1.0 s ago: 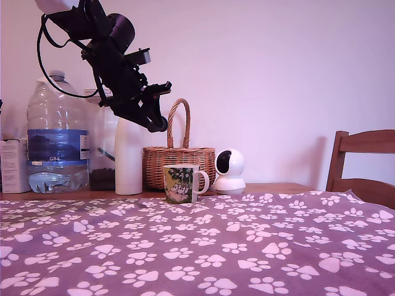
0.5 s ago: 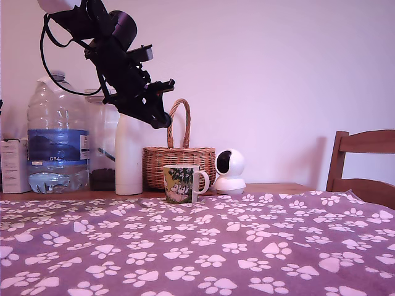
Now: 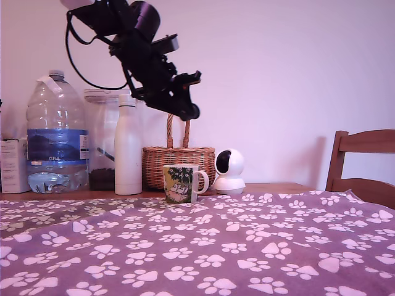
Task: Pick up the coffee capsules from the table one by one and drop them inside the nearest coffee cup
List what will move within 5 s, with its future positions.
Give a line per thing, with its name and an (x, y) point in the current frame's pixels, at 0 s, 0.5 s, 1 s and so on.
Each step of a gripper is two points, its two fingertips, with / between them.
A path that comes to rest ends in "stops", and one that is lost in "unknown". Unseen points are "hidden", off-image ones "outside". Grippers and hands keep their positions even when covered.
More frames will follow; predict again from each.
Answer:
dark coffee capsule: (193, 112) (196, 124) (191, 141) (183, 147) hidden hidden hidden hidden hidden hidden hidden
black robot gripper: (189, 119)/(196, 115) (192, 131)/(198, 127) (187, 147)/(194, 144) (178, 153)/(186, 151) (171, 155)/(186, 153) (173, 155)/(189, 155) (181, 119)/(187, 118) (179, 67)/(182, 66) (170, 30)/(172, 28) outside (129, 69)/(131, 67)

